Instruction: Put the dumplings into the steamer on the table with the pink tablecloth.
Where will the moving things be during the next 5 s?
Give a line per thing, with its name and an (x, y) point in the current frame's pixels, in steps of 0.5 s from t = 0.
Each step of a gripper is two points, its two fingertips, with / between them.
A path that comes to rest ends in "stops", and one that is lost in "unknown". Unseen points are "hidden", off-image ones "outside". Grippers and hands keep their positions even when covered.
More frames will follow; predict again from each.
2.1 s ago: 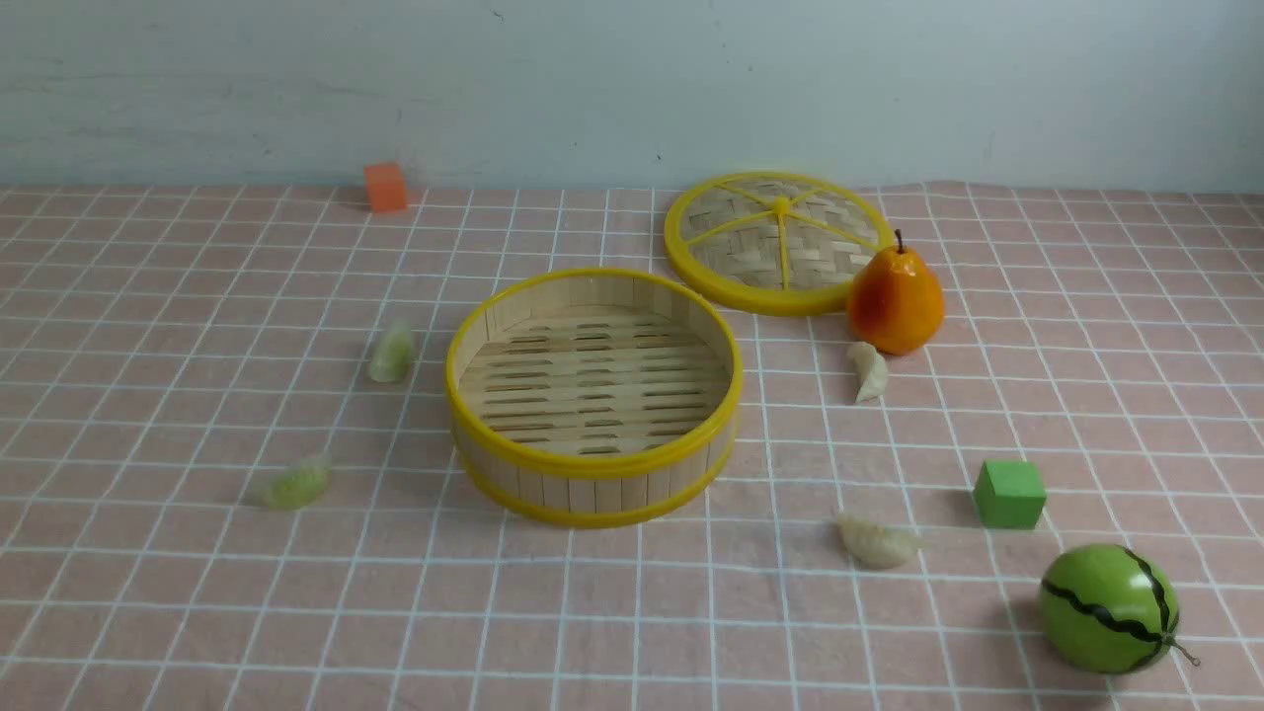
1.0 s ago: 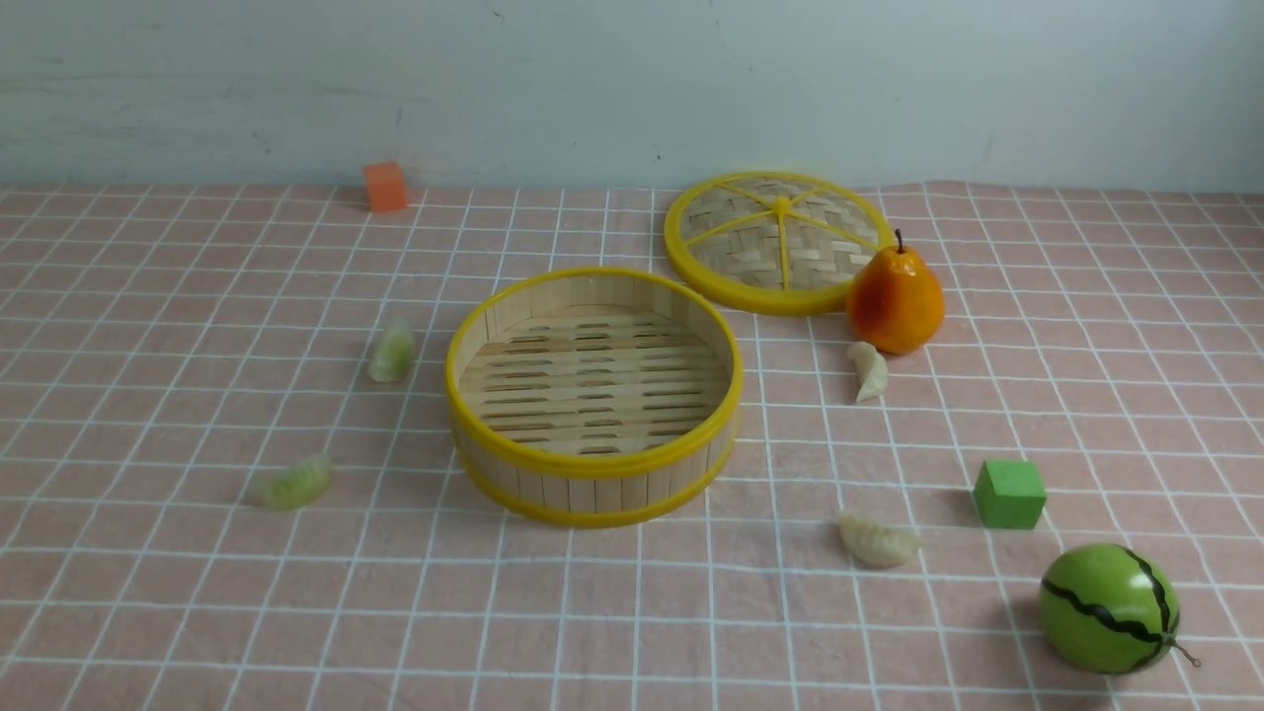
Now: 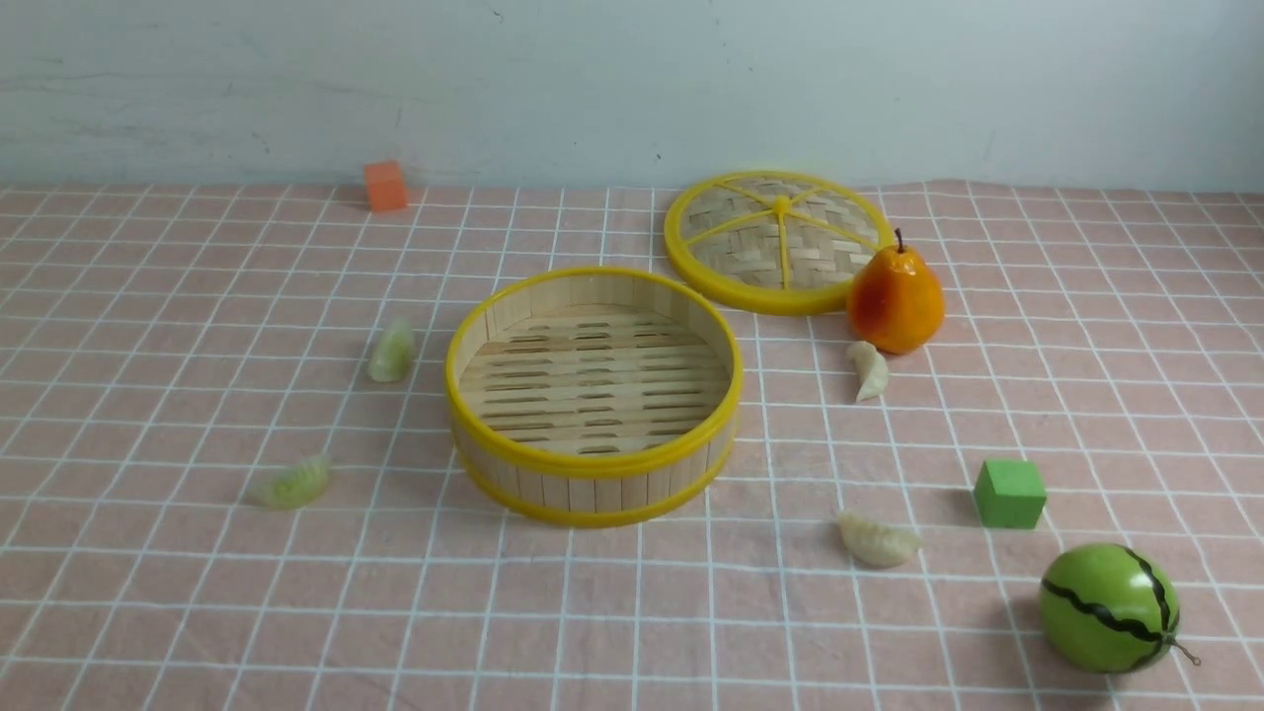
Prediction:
green dumpling: (393, 354) (393, 354) (393, 354) (393, 354) (391, 354) (395, 319) (471, 304) (549, 345) (557, 341) stops
robot's left gripper: outside outside (139, 426)/(139, 426) (308, 293)/(326, 289) (353, 334)/(410, 328) (380, 352)/(411, 358) (503, 271)/(537, 272) (506, 314)/(574, 330) (261, 320)/(348, 323) (266, 448)/(340, 458) (308, 476)/(330, 474)
robot's right gripper: outside outside (1236, 626)/(1236, 626) (1065, 690)/(1065, 690) (1040, 665)/(1040, 665) (1037, 663)/(1040, 662) (1030, 659)/(1034, 657) (1025, 666)/(1030, 663) (1014, 672)/(1019, 669) (1001, 677)/(1008, 674) (1000, 677)/(1008, 673)

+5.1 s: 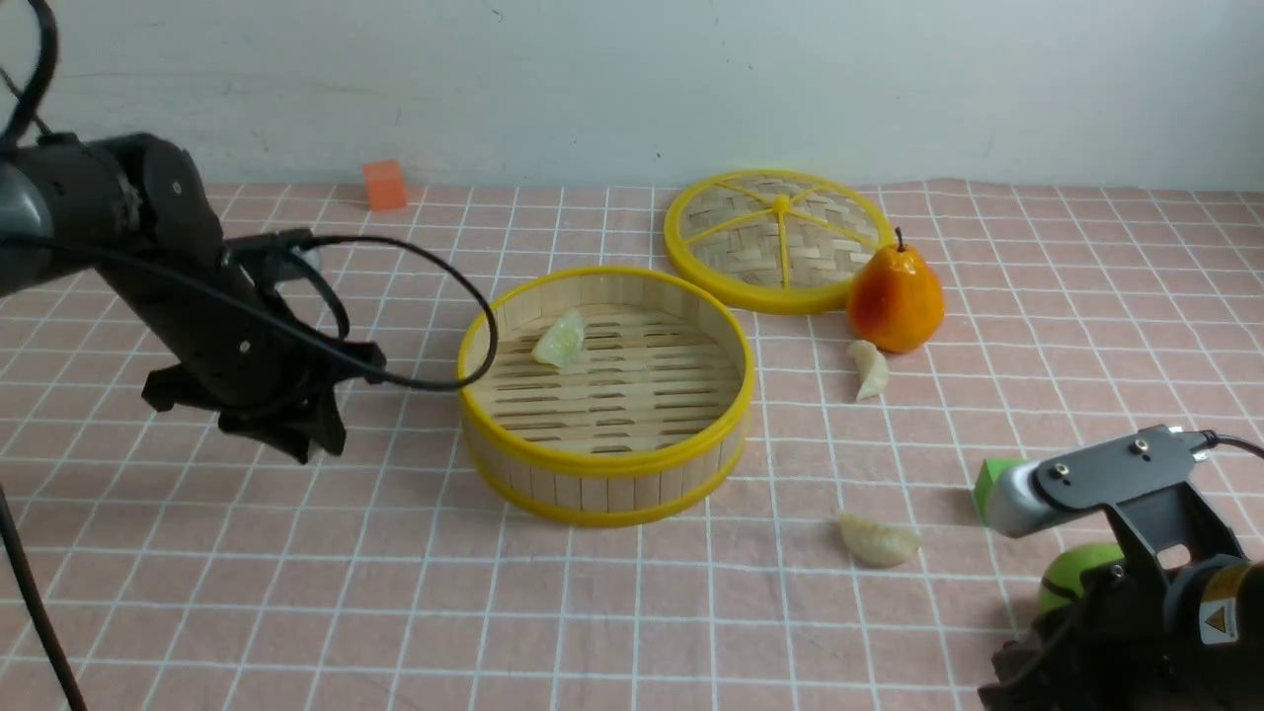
white dumpling: (869, 369) (869, 369) (869, 369) (869, 369) (869, 369) (869, 369) (779, 341) (657, 314) (648, 342) stops
white dumpling: (877, 541) (877, 541) (877, 541) (877, 541) (877, 541) (877, 541) (877, 541) (877, 541) (877, 541) (878, 541) (869, 509)
robot's left gripper: (322, 449)/(344, 445) (571, 414)/(592, 413) (562, 419)/(625, 416) (342, 197)/(364, 199) (163, 592)/(163, 592) (188, 631)/(188, 631) (189, 628)/(189, 628) (191, 625)/(191, 625) (194, 649)/(194, 649) (217, 655)/(217, 655) (216, 655)/(218, 656)
robot's right gripper: (999, 675)/(1008, 671) (994, 666)/(1005, 661) (993, 666)/(1006, 661) (979, 605)/(1002, 597) (870, 376)/(922, 373) (844, 375)/(884, 369) (843, 304)/(869, 299) (642, 332)/(666, 323) (729, 291)/(801, 252) (843, 556)/(898, 513) (869, 531)/(881, 520)

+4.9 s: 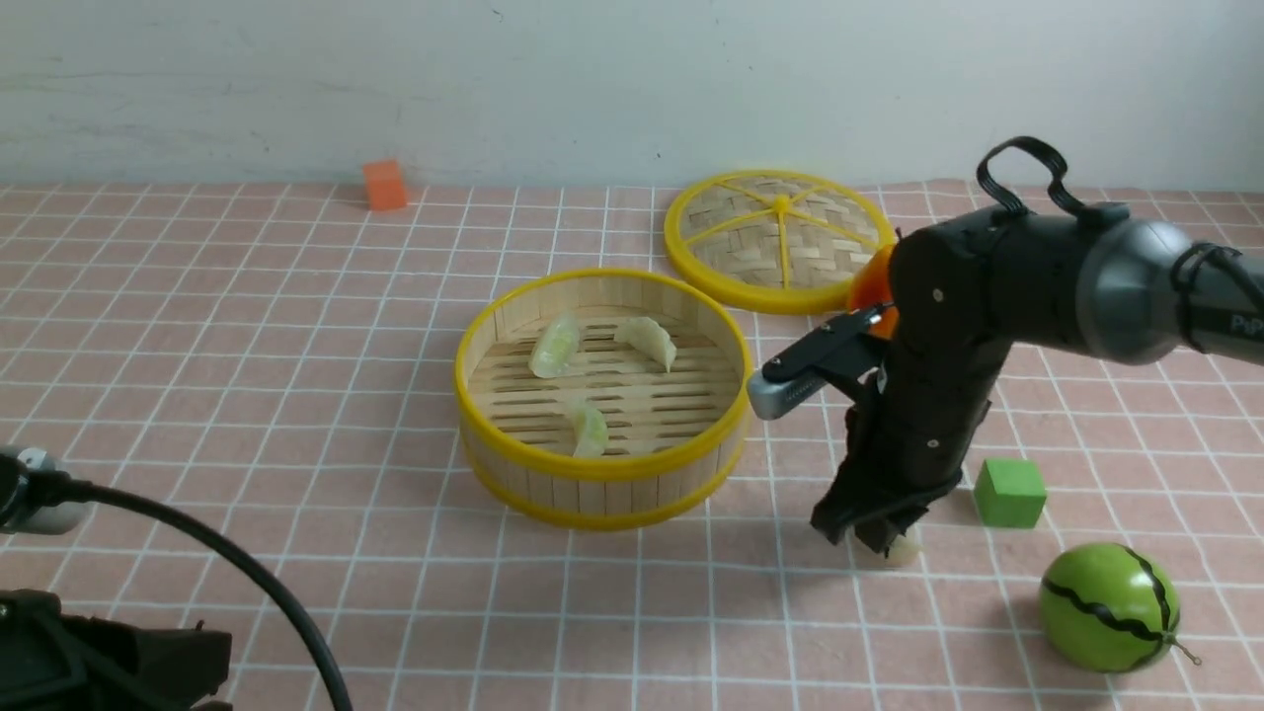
white dumpling: (881, 541) (790, 407) (622, 386) (636, 391) stops
robot's right gripper: (866, 542)/(880, 530) (772, 362)/(786, 355) (644, 399)/(661, 392) (692, 254)/(721, 239) (1229, 6)/(1230, 5) (1144, 536)/(1147, 535) (1111, 623)/(1116, 622) outside outside outside outside

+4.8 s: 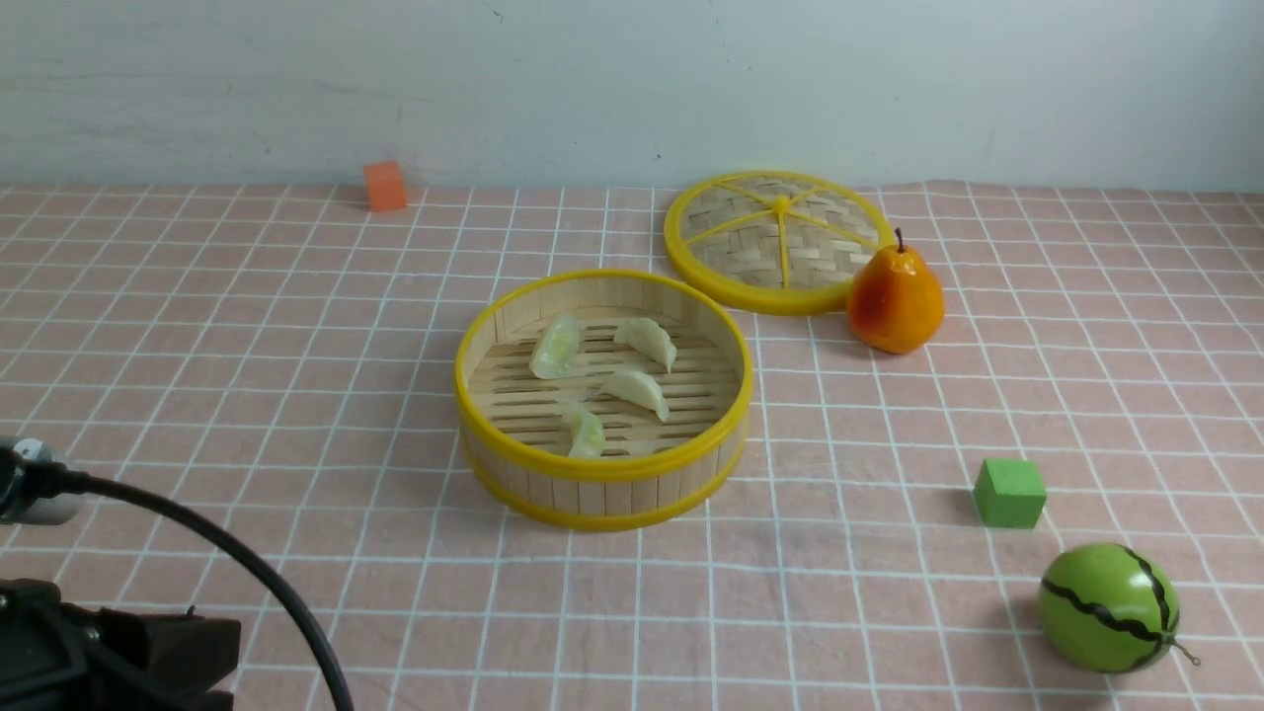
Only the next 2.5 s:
robot's left gripper: (205, 640)/(233, 643) outside outside outside stops

